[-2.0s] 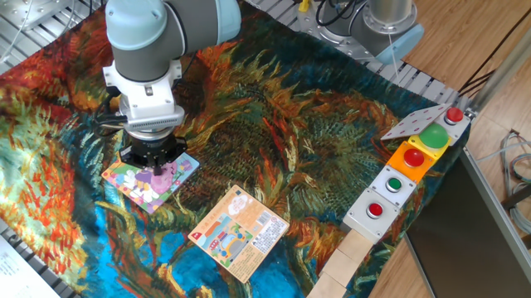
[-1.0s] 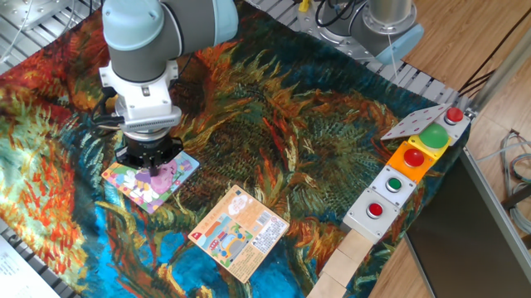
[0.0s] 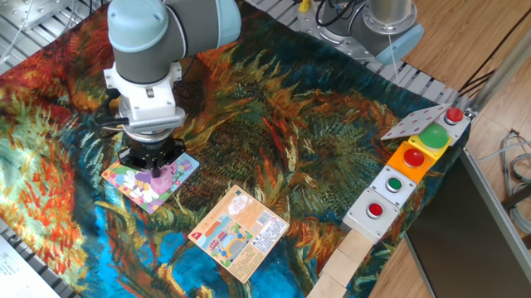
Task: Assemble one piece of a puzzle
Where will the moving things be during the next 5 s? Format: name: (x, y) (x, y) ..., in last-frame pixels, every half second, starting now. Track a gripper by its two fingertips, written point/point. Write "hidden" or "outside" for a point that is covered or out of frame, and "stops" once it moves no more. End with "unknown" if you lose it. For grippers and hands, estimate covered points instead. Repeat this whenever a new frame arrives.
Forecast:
gripper: (156, 173)/(155, 173) (158, 172)/(157, 172) (158, 172)/(158, 172) (159, 171)/(158, 171) (159, 170)/(159, 170) (160, 169)/(159, 169) (159, 168)/(159, 169) (158, 168)/(157, 169) (162, 172)/(161, 172) (166, 175)/(165, 175) (172, 176)/(171, 176)

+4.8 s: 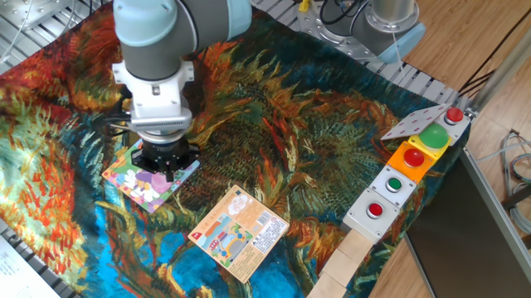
gripper: (170, 177)/(170, 177) (174, 177)/(174, 177) (181, 181)/(180, 181) stops

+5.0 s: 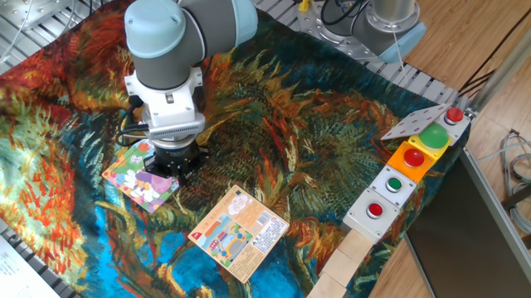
gripper: (182, 181)/(181, 181) (183, 180)/(182, 180) (181, 178)/(181, 178) (170, 174)/(170, 174) (159, 173)/(159, 173) (157, 174)/(156, 174) (159, 175)/(159, 175) (161, 175)/(160, 175) stops

